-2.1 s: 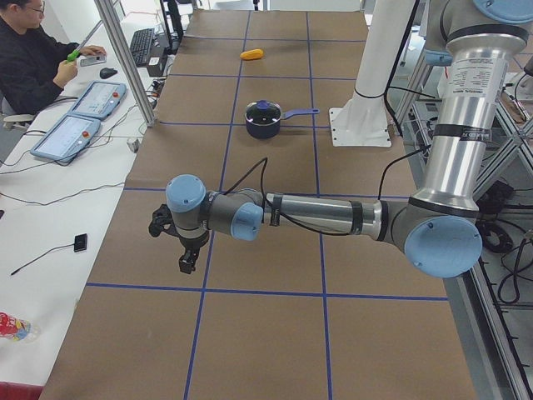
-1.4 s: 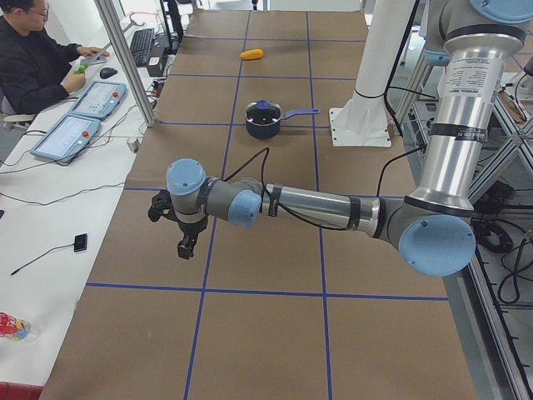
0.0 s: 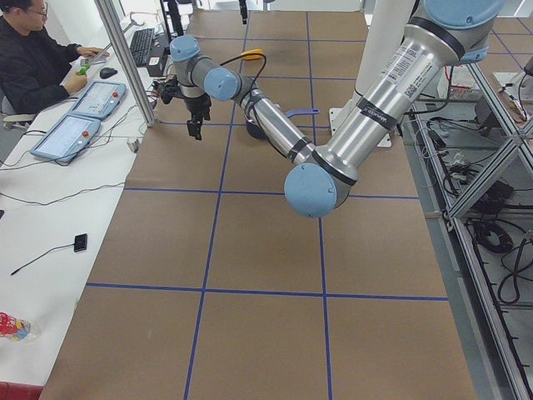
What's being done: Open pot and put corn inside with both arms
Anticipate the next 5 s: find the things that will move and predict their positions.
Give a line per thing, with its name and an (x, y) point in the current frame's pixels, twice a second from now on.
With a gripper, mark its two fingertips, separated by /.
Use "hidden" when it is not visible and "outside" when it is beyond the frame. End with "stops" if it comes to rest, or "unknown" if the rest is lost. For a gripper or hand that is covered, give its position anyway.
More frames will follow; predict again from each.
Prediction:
robot's left gripper: (199, 140)/(207, 122) (216, 127)/(224, 112) (232, 116)/(238, 101) (241, 111)/(247, 97) (252, 108)/(258, 95) (258, 109)/(263, 96) (258, 112)/(263, 99) (260, 113)/(265, 100) stops
robot's right gripper: (245, 24)/(243, 15) (248, 27)/(246, 18) (250, 35)/(248, 28) (250, 43)/(247, 35) (251, 44)/(247, 37) (252, 45)/(248, 38) (252, 46)/(248, 38) (252, 46)/(248, 38) (254, 49)/(250, 41) stops

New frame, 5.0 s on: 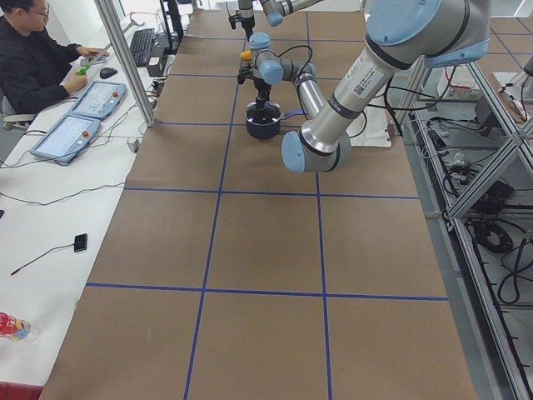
glass lid with blue knob: (263, 111) (262, 110) (262, 109) (258, 106) (254, 103) (250, 103) (246, 104) (242, 105) (238, 109) (234, 119) (231, 137)
robot's left gripper: (262, 113)/(267, 102) (263, 112)/(267, 103) (261, 112)/(265, 103) (257, 107)/(261, 98) (252, 102)/(256, 92) (249, 104)/(254, 94) (245, 103)/(250, 92) (242, 105)/(247, 94) (236, 110)/(242, 99) (232, 118)/(238, 106) (229, 138)/(236, 126)
robot's right gripper: (254, 50)/(251, 42) (254, 50)/(251, 42) (254, 50)/(250, 42) (254, 51)/(250, 43) (256, 52)/(251, 44) (257, 54)/(253, 46) (257, 56)/(252, 48) (256, 57)/(253, 51) (256, 58)/(254, 55) (254, 57)/(252, 53) (252, 55)/(250, 51)

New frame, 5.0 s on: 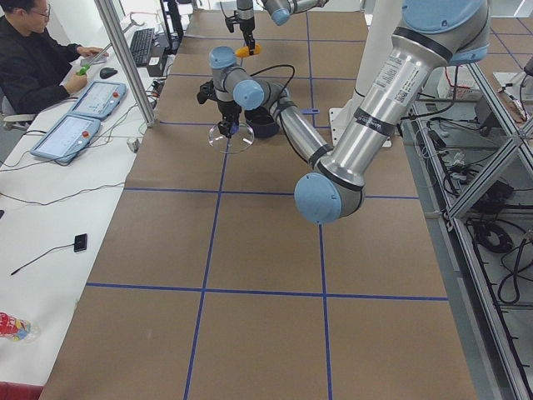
glass lid with blue knob: (231, 137) (229, 161) (229, 180) (231, 196) (233, 211) (236, 218) (240, 222) stops
yellow corn cob: (247, 51) (251, 64) (254, 79) (258, 96) (262, 113) stops
robot's left gripper: (229, 138)/(236, 126) (226, 162)/(234, 151) (227, 191)/(236, 179) (226, 207)/(236, 195) (229, 214)/(238, 201) (235, 224)/(244, 211) (237, 228)/(245, 215) (238, 226)/(247, 212) (238, 226)/(246, 212) (237, 226)/(246, 211) (233, 221)/(246, 203)
robot's right gripper: (252, 55)/(250, 51) (256, 68)/(254, 65) (261, 84)/(259, 80) (264, 103)/(262, 99) (266, 106)/(262, 100) (263, 100)/(256, 91) (259, 95)/(253, 86) (259, 95)/(253, 86) (258, 95)/(253, 86) (258, 94)/(252, 85) (255, 92)/(249, 84)

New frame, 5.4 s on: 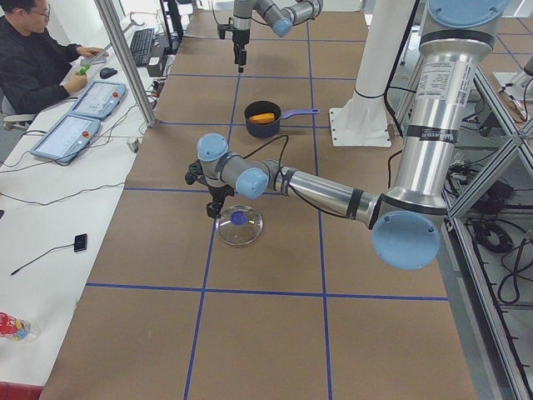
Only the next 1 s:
robot's left gripper: (219, 217)/(231, 197) (203, 232)/(218, 210) (199, 248)/(212, 224)
robot's right gripper: (242, 74)/(238, 66) (237, 47)/(235, 38) (244, 19)/(244, 10)

